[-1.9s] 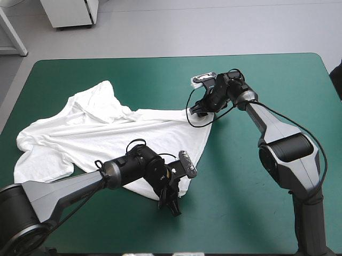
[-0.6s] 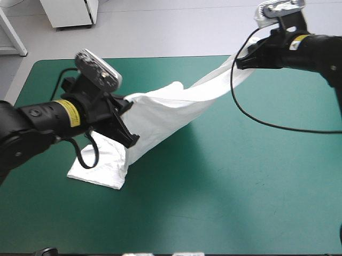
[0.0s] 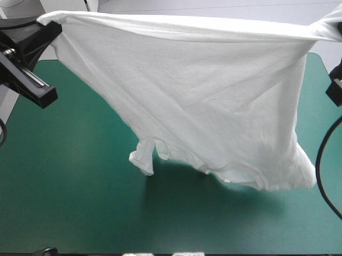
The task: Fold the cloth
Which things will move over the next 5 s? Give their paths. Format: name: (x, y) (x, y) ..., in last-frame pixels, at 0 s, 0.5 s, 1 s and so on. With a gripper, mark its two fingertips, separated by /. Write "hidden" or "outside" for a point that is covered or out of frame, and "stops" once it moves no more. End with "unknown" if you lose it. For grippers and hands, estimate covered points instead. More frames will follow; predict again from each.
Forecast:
white T-shirt: (206, 96) (188, 103) (187, 46) (186, 52) (185, 72) (183, 96) (182, 128) (183, 147) (183, 152) (186, 155) (188, 157)
left gripper: (52, 22)/(59, 28) (43, 0)/(49, 0) outside outside outside (111, 116)/(113, 114) (111, 179)/(113, 177) (111, 214)/(113, 212) (109, 217)/(113, 213) (102, 201)/(106, 189) (110, 167)/(115, 156)
right gripper: (341, 29)/(339, 25) (318, 19)/(322, 15) outside outside outside (255, 127)/(254, 125) (256, 176)/(255, 174) (262, 208)/(261, 206) (264, 213)/(262, 208) (270, 201)/(266, 184) (264, 165)/(260, 145)

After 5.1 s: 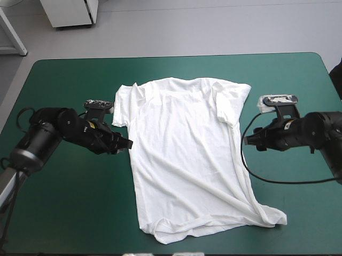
white T-shirt: (188, 157) (188, 157) (188, 157) (188, 157) (188, 157) (188, 157) (189, 157) (185, 146) (186, 124) (187, 101) (187, 80)
left gripper: (115, 153)/(121, 144) (126, 144)/(130, 133) (129, 138)/(131, 126) (130, 136)/(133, 129) (132, 135)/(134, 131) (132, 136)/(134, 134) (125, 132)/(127, 130) (109, 105)/(111, 103) (107, 77)/(109, 75) (105, 49)/(107, 47) (106, 29)/(108, 27)
right gripper: (259, 149)/(256, 130) (253, 124)/(248, 104) (252, 123)/(247, 104) (241, 132)/(237, 115) (233, 139)/(230, 127) (234, 138)/(232, 135) (232, 122)/(231, 118) (238, 89)/(237, 86) (243, 68)/(242, 65) (248, 46)/(247, 43) (251, 34)/(250, 31)

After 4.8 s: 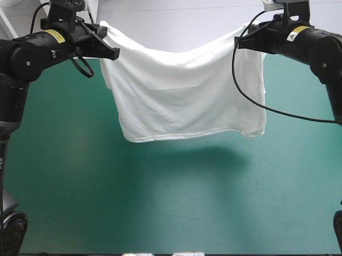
white T-shirt: (187, 88) (187, 69) (186, 60) (185, 100) (187, 129) (188, 142) (189, 156) (189, 158) stops
left gripper: (104, 34)/(106, 31) (109, 24)/(111, 21) (114, 25)/(116, 22) (116, 79)/(118, 76) (116, 139)/(119, 136) (114, 163)/(115, 152) (111, 186)/(112, 169) (112, 182)/(113, 168) (113, 171)/(115, 163) (114, 160)/(117, 157) (118, 152)/(120, 150)
right gripper: (251, 34)/(250, 31) (251, 34)/(250, 31) (250, 41)/(249, 38) (246, 90)/(245, 87) (249, 148)/(248, 144) (255, 165)/(251, 154) (260, 181)/(255, 164) (263, 180)/(258, 160) (265, 173)/(259, 153) (267, 167)/(261, 146) (268, 166)/(262, 145)

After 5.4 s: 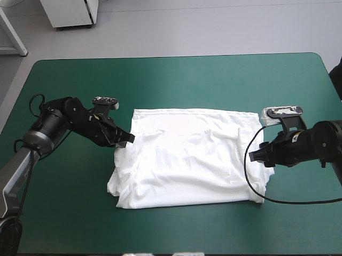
left gripper: (121, 146)/(123, 143) (144, 157)/(146, 155) (141, 159)/(146, 151) (133, 159)/(141, 143) (126, 159)/(134, 141) (121, 158)/(129, 144) (115, 158)/(124, 144) (114, 158)/(123, 143) (111, 158)/(120, 142) (97, 172)/(106, 156) (100, 199)/(108, 183)
right gripper: (268, 166)/(262, 145) (270, 166)/(264, 145) (272, 165)/(266, 144) (274, 165)/(268, 144) (265, 170)/(261, 152) (263, 174)/(261, 169) (258, 162)/(257, 159) (244, 164)/(242, 160) (239, 157)/(236, 146) (261, 158)/(255, 139) (281, 178)/(275, 155)

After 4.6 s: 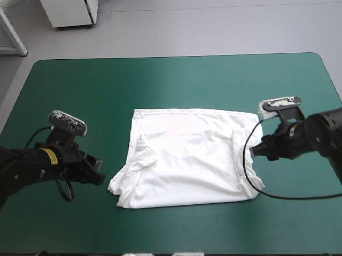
white T-shirt: (189, 158) (189, 158) (189, 158) (190, 158) (191, 157) (191, 157) (192, 157) (196, 153) (198, 142) (198, 138) (198, 137)
left gripper: (92, 178)/(101, 162) (103, 208)/(110, 191) (121, 206)/(128, 190) (122, 204)/(129, 192) (121, 199)/(123, 195) (120, 198)/(122, 196) (126, 196)/(128, 193) (127, 177)/(129, 175) (125, 146)/(127, 143) (131, 125)/(133, 123) (134, 122)/(137, 120)
right gripper: (270, 159)/(264, 138) (286, 185)/(279, 162) (287, 185)/(281, 162) (285, 185)/(280, 161) (268, 196)/(262, 175) (254, 197)/(250, 182) (254, 196)/(252, 190) (261, 184)/(259, 181) (262, 155)/(261, 152) (253, 130)/(252, 127) (246, 125)/(244, 121)

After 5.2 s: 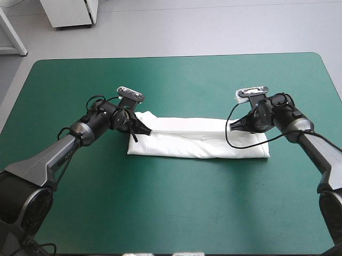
white T-shirt: (198, 137) (198, 137) (198, 137) (198, 137) (198, 137) (198, 137) (198, 137) (198, 136) (197, 135) (195, 130) (195, 128)
left gripper: (135, 123)/(137, 121) (127, 128)/(137, 117) (147, 130)/(158, 118) (174, 142)/(182, 131) (188, 135)/(193, 130) (192, 136)/(195, 133) (192, 136)/(195, 134) (192, 136)/(194, 134) stops
right gripper: (244, 127)/(242, 122) (253, 122)/(248, 107) (292, 135)/(285, 113) (315, 134)/(310, 112) (277, 128)/(273, 111) (270, 121)/(277, 120) (256, 131)/(271, 137) (247, 136)/(257, 138) (245, 133)/(248, 135) (242, 113)/(244, 115) (239, 106)/(242, 108)

